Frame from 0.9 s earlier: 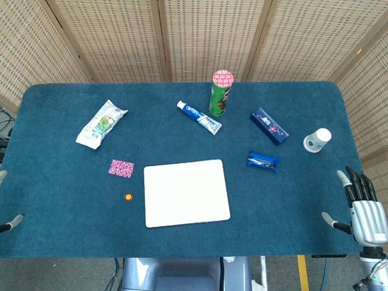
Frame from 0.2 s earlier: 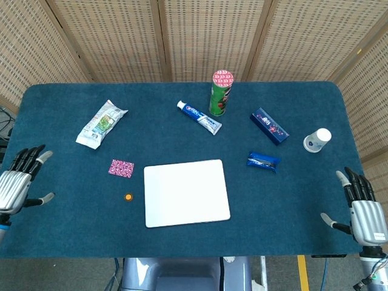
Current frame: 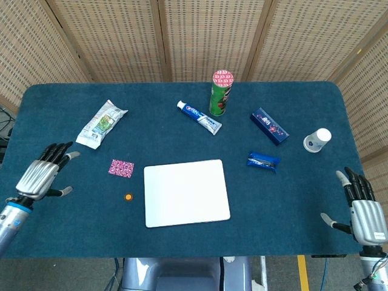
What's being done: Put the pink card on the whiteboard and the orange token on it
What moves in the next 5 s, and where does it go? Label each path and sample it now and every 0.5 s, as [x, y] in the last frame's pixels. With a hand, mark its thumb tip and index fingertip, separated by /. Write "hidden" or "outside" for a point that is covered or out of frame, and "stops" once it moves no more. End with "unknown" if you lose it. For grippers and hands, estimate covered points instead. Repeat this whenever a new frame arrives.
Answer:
pink patterned card: [121, 169] [121, 169] [121, 169] [121, 169] [120, 169] [119, 168] [120, 165] [150, 177] [174, 189] stops
left robot hand: [72, 188]/[79, 153] [101, 183]/[111, 156] [112, 180]/[123, 156] [114, 179]/[123, 157] [116, 177]/[122, 159] [114, 174]/[119, 159] [115, 170]/[119, 158] [143, 182]/[151, 165] [157, 198]/[176, 166] [134, 200]/[148, 177] [123, 204]/[132, 190]

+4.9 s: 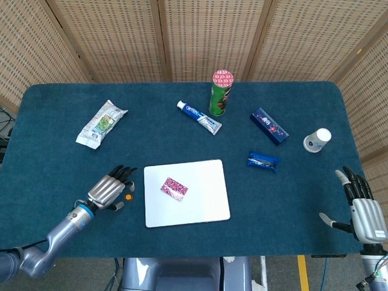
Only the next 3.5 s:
round orange token: [129, 197] [129, 197] [129, 197] [129, 197] [131, 190] [153, 185] [169, 187] [173, 186]
left robot hand: [123, 204]/[132, 190] [124, 204]/[132, 190] [123, 204]/[132, 190] [125, 202]/[131, 192] [128, 194]/[134, 185] [149, 189]/[156, 180] [165, 190]/[171, 181] [165, 189]/[179, 164]

